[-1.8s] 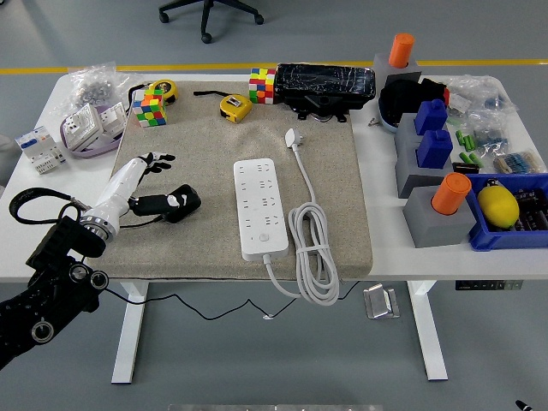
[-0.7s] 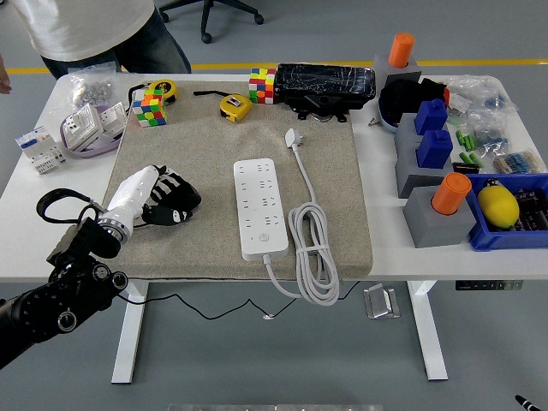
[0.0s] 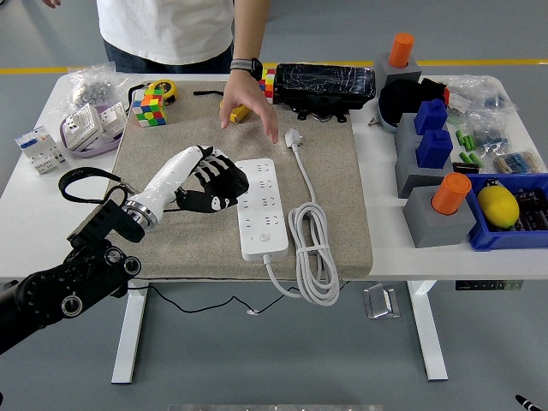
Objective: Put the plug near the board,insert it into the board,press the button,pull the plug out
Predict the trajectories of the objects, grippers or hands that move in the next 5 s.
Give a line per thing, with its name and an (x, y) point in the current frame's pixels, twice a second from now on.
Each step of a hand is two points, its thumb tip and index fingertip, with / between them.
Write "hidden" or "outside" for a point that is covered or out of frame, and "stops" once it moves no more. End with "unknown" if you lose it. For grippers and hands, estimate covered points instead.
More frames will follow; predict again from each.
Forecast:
black power adapter plug: (227, 187) (241, 198) (234, 200) (228, 203) (226, 204) (226, 204) (226, 205) (226, 205) (230, 199) stops
left robot hand: (236, 201)/(235, 170) (247, 212)/(250, 181) (240, 215)/(243, 182) (235, 217)/(237, 184) (235, 217)/(240, 177) (243, 195)/(234, 147) (221, 212)/(209, 170) (237, 223)/(228, 194) (249, 218)/(239, 188) (267, 214)/(258, 187) (277, 212)/(269, 187)
human hand on the left: (60, 2)/(55, 7) outside outside outside outside (75, 0)/(71, 1) (77, 0)/(73, 3) stops
human hand on the right: (223, 127)/(271, 140) (229, 169)/(283, 185) (229, 171)/(283, 185) stops

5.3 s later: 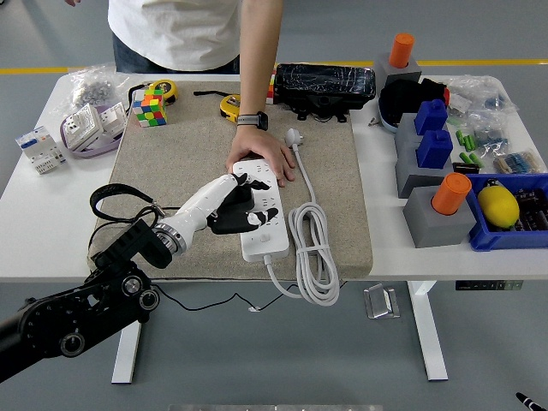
left robot hand: (277, 211)/(269, 187) (278, 178)/(270, 153) (271, 228)/(271, 200) (258, 268)/(270, 228) (260, 272)/(272, 234) (267, 262)/(277, 227) (273, 219)/(273, 201) (269, 224)/(267, 208) (259, 260)/(267, 234) (255, 271)/(265, 237) (253, 275)/(265, 239)
human hand on the left: (80, 1)/(74, 6) (78, 2)/(71, 9) (72, 9)/(67, 14) (74, 11)/(69, 16) (76, 10)/(70, 15) (79, 8)/(73, 13) (83, 11)/(77, 17) (43, 26)/(40, 35) outside outside outside
human hand on the right: (230, 175)/(282, 186) (223, 146)/(230, 151) (220, 153)/(230, 163) (232, 166)/(253, 178) (232, 166)/(253, 178) (233, 166)/(253, 178) (233, 166)/(253, 178) outside outside outside outside

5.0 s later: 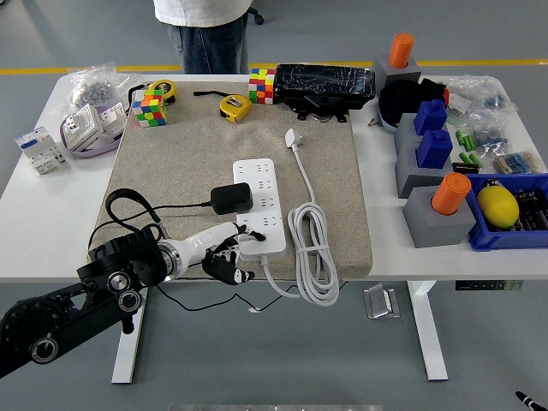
black power adapter plug: (231, 198) (231, 198) (231, 198) (231, 198) (233, 195) (236, 192) (225, 184) (196, 180) (183, 195) stops
left robot hand: (253, 275)/(265, 239) (266, 187)/(265, 158) (255, 198)/(248, 165) (250, 207)/(243, 175) (247, 205)/(244, 176) (251, 201)/(249, 171) (239, 192)/(236, 161) (210, 186)/(204, 157) (198, 198)/(192, 164) (177, 170)/(165, 133) (132, 125)/(112, 104)
human hand on the left: outside (302, 51)/(295, 60) (302, 105)/(297, 128) (286, 71)/(288, 91) (261, 17)/(277, 35) outside outside (255, 111)/(240, 136) (249, 83)/(239, 106) outside outside

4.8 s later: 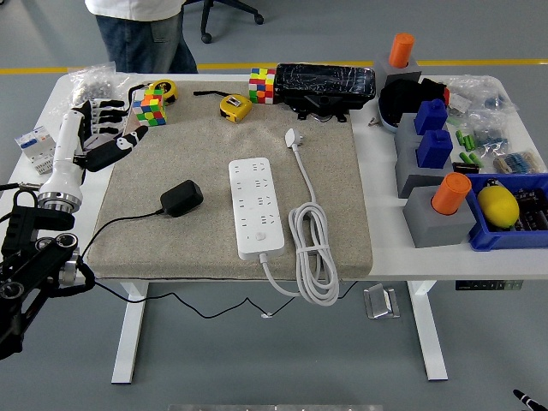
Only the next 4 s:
left robot hand: (146, 128)/(124, 104) (110, 120)/(93, 105) (105, 113)/(87, 100) (101, 109)/(84, 96) (104, 109)/(87, 96) (107, 107)/(91, 94) (110, 109)/(94, 95) stops

